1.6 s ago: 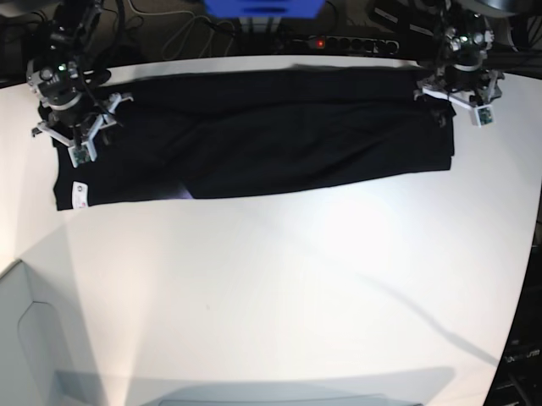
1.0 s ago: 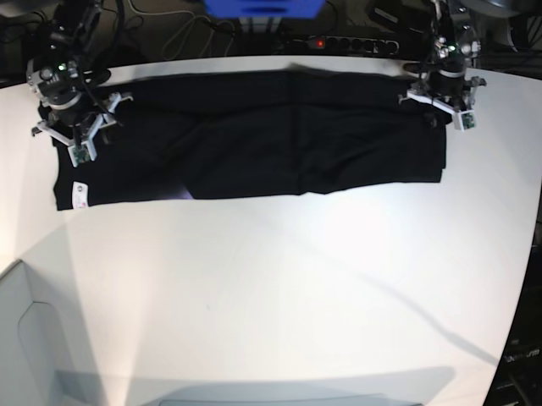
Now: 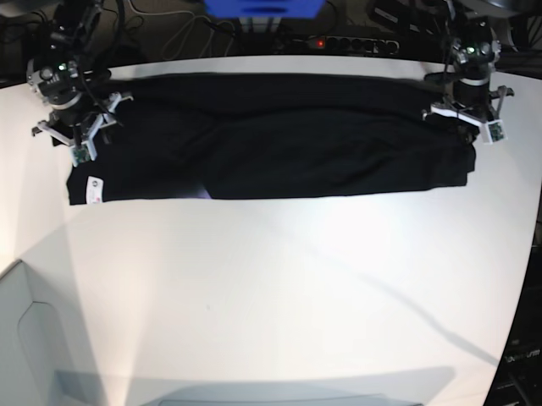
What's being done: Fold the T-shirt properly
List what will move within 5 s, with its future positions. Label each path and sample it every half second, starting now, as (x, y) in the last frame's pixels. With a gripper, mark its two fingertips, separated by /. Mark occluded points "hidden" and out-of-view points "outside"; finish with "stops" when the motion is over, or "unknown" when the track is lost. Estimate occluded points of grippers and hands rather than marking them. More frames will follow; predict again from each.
black T-shirt: (264, 137) (263, 136) (263, 135) (263, 136) (263, 137) (262, 137) (255, 138) (227, 137) (210, 137) (205, 137) (200, 137)
robot's left gripper: (466, 137)/(464, 138) (468, 118)/(455, 122) (486, 118)/(459, 126) (479, 114)/(454, 125) (459, 125)/(445, 129) (449, 128)/(446, 129) (441, 152)/(437, 153) (335, 139)/(331, 138) (246, 133)/(242, 131) (222, 141)/(218, 138) (208, 141)/(193, 127)
robot's right gripper: (110, 140)/(87, 148) (110, 140)/(87, 148) (110, 140)/(88, 148) (110, 140)/(88, 148) (107, 145)/(85, 152) (107, 145)/(85, 152) (109, 145)/(86, 153) (107, 151)/(84, 159) stops

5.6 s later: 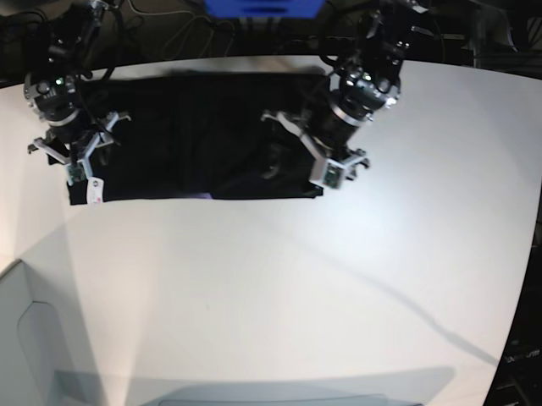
black T-shirt: (199, 137) (199, 137) (200, 139) (201, 145) (212, 150) (230, 154) (248, 157) (253, 157) stops
robot's left gripper: (301, 189)/(268, 173) (333, 178)/(302, 169) (336, 177)/(306, 168) (339, 180)/(308, 171) (375, 186)/(343, 182) (362, 184)/(331, 180) (343, 197)/(313, 192) (347, 192)/(316, 187) (431, 188)/(400, 192) (458, 186)/(428, 193) (468, 187)/(438, 194)
robot's right gripper: (106, 160)/(83, 167) (87, 158)/(64, 161) (94, 154)/(73, 155) (90, 157)/(86, 157) (79, 174)/(75, 174) (120, 187)/(115, 188) (257, 180)/(253, 183) (297, 176)/(294, 180) (317, 154)/(299, 180) (260, 187)/(237, 209) (328, 108)/(315, 137)

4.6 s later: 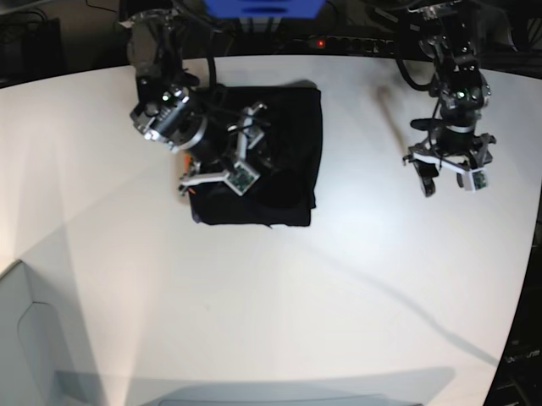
robot's left gripper: (458, 186)/(428, 193) (481, 190)/(451, 198) (483, 191)/(452, 199) (478, 185)/(448, 193) (479, 186)/(448, 194) (479, 191)/(449, 199) (480, 197)/(449, 205) (474, 187)/(444, 195) (455, 176)/(425, 185) (368, 173)/(338, 177) (333, 163)/(307, 169)
robot's right gripper: (270, 163)/(249, 185) (322, 97)/(312, 126) (285, 163)/(267, 188) (331, 139)/(316, 162) (320, 179)/(300, 204) (230, 157)/(225, 162) (255, 126)/(254, 127) (289, 211)/(287, 212) (302, 213)/(301, 214) (237, 230)/(236, 231) (177, 222)/(175, 223)

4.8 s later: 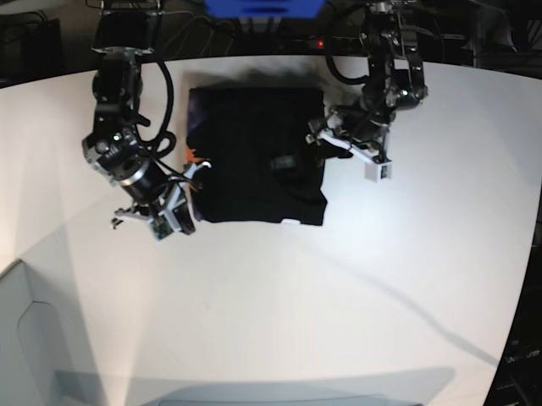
black T-shirt: (256, 155) (250, 157) (235, 159) (206, 166) (192, 172) (192, 164) (193, 163) (194, 163) stops
robot's left gripper: (339, 158)/(312, 163) (304, 166)/(292, 167) (266, 183)/(261, 179) (206, 211)/(204, 205) (183, 240)/(180, 201) (281, 310)/(250, 276) (433, 223)/(394, 212) (445, 189)/(407, 180) (428, 143)/(411, 137) (443, 111)/(443, 111) (448, 110)/(448, 110)
robot's right gripper: (193, 230)/(191, 230) (148, 232)/(146, 232) (87, 225)/(85, 226) (54, 207)/(53, 207) (52, 193)/(51, 193) (83, 162)/(81, 162) (121, 141)/(120, 141) (138, 127)/(137, 127) (93, 119)/(92, 119) (157, 143)/(155, 144) (168, 134)/(166, 135)

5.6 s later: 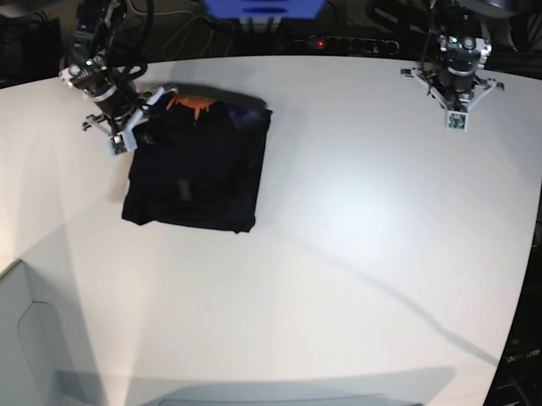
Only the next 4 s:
robot's left gripper: (447, 106)/(447, 106) (447, 97)/(447, 97) (446, 89)/(446, 89) (446, 89)/(446, 89) (428, 31)/(428, 31) (399, 12)/(399, 12) outside outside (357, 21)/(357, 22)
robot's right gripper: (155, 140)/(154, 140) (140, 150)/(139, 150) (133, 161)/(132, 161) (105, 169)/(103, 169) (78, 104)/(77, 104) (90, 30)/(88, 30) (121, 1)/(120, 1) (166, 2)/(165, 2) (166, 12)/(165, 12)

